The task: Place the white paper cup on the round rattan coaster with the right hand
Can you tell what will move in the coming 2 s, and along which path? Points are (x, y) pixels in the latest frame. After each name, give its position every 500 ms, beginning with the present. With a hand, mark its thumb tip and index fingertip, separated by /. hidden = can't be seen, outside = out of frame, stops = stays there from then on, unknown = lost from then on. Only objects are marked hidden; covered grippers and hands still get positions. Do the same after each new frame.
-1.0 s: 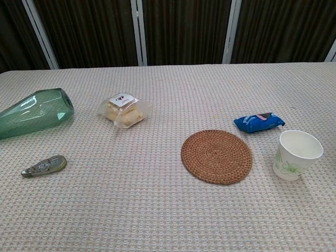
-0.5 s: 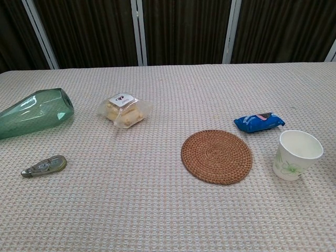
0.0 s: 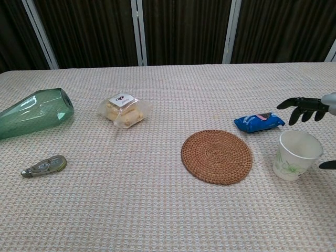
white paper cup: (296, 155) (287, 151) (248, 123) (224, 134) (224, 135)
right robot hand: (320, 166)/(277, 108) (293, 157)/(267, 122) (253, 127)/(230, 96) (229, 136)/(208, 102) (246, 136)/(212, 71)

